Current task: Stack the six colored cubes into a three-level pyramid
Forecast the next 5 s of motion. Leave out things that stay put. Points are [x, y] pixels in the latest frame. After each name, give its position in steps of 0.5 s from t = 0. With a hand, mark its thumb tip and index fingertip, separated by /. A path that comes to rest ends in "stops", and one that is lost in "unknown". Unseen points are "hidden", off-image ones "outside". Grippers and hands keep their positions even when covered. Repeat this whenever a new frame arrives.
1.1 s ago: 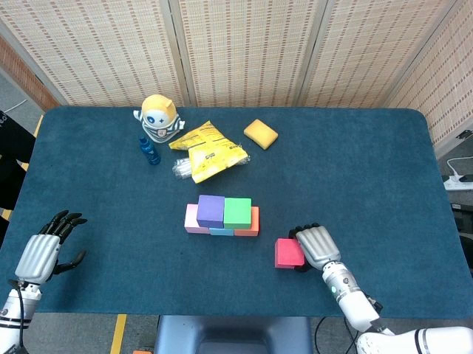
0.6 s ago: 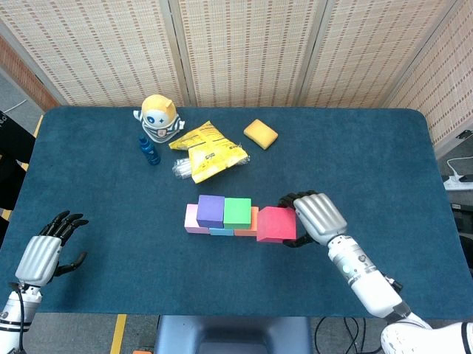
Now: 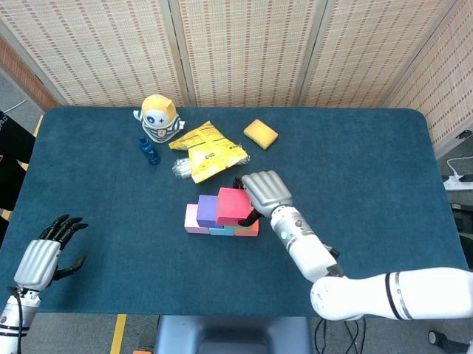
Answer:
red cube: [234, 207] [224, 200] [220, 202] [220, 204] [223, 204] stops
left robot hand: [85, 256]/[88, 225] [83, 258]/[86, 227] [84, 258]/[85, 227] [83, 258]/[84, 227] [84, 258]/[86, 228] [84, 258]/[86, 228] [84, 258]/[86, 228] [84, 258]/[86, 228] [84, 257]/[85, 226] [89, 253]/[91, 223] [114, 249]/[123, 222]
right robot hand: [239, 223]/[234, 185] [227, 215]/[224, 179] [225, 218]/[220, 181] [224, 219]/[220, 181] [228, 219]/[223, 181] [229, 218]/[224, 181] [229, 220]/[223, 179] [230, 223]/[221, 176] [232, 224]/[221, 173] [242, 219]/[234, 164] [286, 224]/[281, 171]

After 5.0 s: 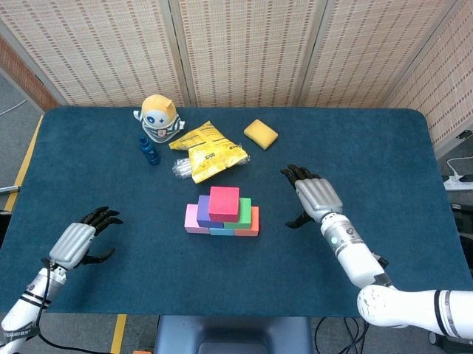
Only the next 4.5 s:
left robot hand: [114, 249]/[123, 222] [148, 244]/[153, 218] [168, 243]/[171, 218] [179, 247]/[183, 220] [183, 248]/[185, 219] [185, 246]/[186, 218] [186, 245]/[186, 218] [180, 243]/[181, 216] [142, 238]/[146, 207] [99, 232]/[103, 195]
right robot hand: [286, 224]/[281, 171] [285, 225]/[280, 177] [270, 221]/[264, 177] [259, 219]/[252, 175] [258, 219]/[250, 176] [258, 219]/[250, 176] [258, 219]/[250, 176] [261, 218]/[254, 174] [290, 214]/[287, 167] [327, 210]/[327, 159]

